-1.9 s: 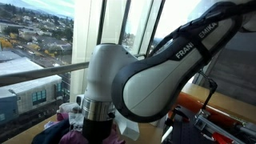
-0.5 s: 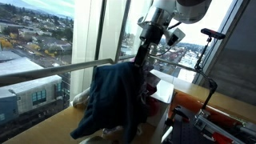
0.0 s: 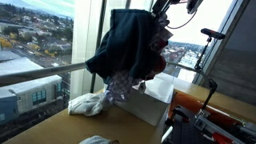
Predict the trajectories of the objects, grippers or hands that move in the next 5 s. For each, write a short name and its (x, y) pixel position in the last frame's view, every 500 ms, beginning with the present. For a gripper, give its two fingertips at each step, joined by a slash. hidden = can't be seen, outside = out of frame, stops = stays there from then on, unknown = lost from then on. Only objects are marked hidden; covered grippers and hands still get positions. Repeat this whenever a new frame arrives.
dark teal garment: (122, 46) (131, 32) (138, 22) (138, 47) (138, 73) (139, 78) (140, 83) (140, 86) stops
pink garment: (156, 58) (158, 50) (160, 46) (158, 67) (159, 83) (158, 86) (157, 89) stops
lilac checkered garment: (128, 73) (136, 57) (142, 47) (141, 67) (144, 80) hidden hidden hidden hidden hidden hidden
off-white towel: (90, 104) (90, 109) (91, 114) stops
gripper: (148, 28)/(148, 26) outside (159, 7)/(159, 5) (155, 32)/(155, 31) (154, 61)/(153, 60) (155, 71)/(154, 71) (155, 55)/(152, 52) (151, 32)/(148, 26) (136, 36)/(132, 35) (119, 56)/(114, 67) (111, 74)/(106, 90)

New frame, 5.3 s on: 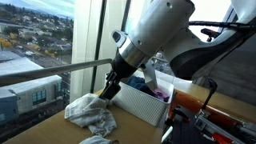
off-white towel: (91, 114) (91, 114) (91, 114) (91, 114) (91, 114) (91, 114) (91, 114) (91, 114) (92, 112) (92, 105) (97, 85)
gripper: (107, 80)/(102, 97) (101, 87)/(93, 102) (100, 96)/(91, 109) (110, 98)/(100, 106) (114, 96)/(104, 102) (106, 102)/(95, 112) (97, 97)/(86, 109) (96, 106)/(88, 120) (97, 113)/(93, 122) (100, 103)/(99, 104) (107, 74)/(106, 74)

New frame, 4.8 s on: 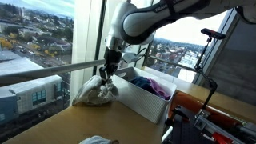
off-white towel: (96, 92) (98, 74) (115, 47) (129, 57) (138, 67) (136, 76) (136, 76) (136, 76) (136, 76) (136, 76) hidden
gripper: (105, 84)/(104, 85) (111, 53)/(110, 53) (134, 18)/(133, 17) (150, 30)/(149, 30) (149, 57)/(148, 57) (151, 60)/(146, 59) (145, 52)/(137, 51) (140, 84)/(132, 94) (142, 126)/outside (128, 141)/outside outside

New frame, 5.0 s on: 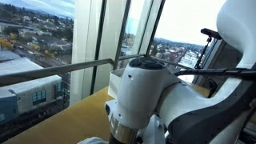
white cloth: (93, 142) (88, 141) (84, 137) (88, 124) (100, 94) (118, 54) (137, 63) (137, 68) (138, 73) (139, 77) (139, 77)
brown plush toy: hidden hidden (122, 140) (124, 123) (128, 91) (138, 59) (153, 65) (154, 73) (154, 81) (154, 86) (154, 86)
gripper: outside outside outside (107, 130)/(107, 130) (114, 91)/(114, 91) (132, 54)/(132, 54) (148, 67)/(148, 67) (152, 82)/(152, 82) (151, 76)/(147, 78) (150, 57)/(143, 58) (156, 39)/(150, 37)

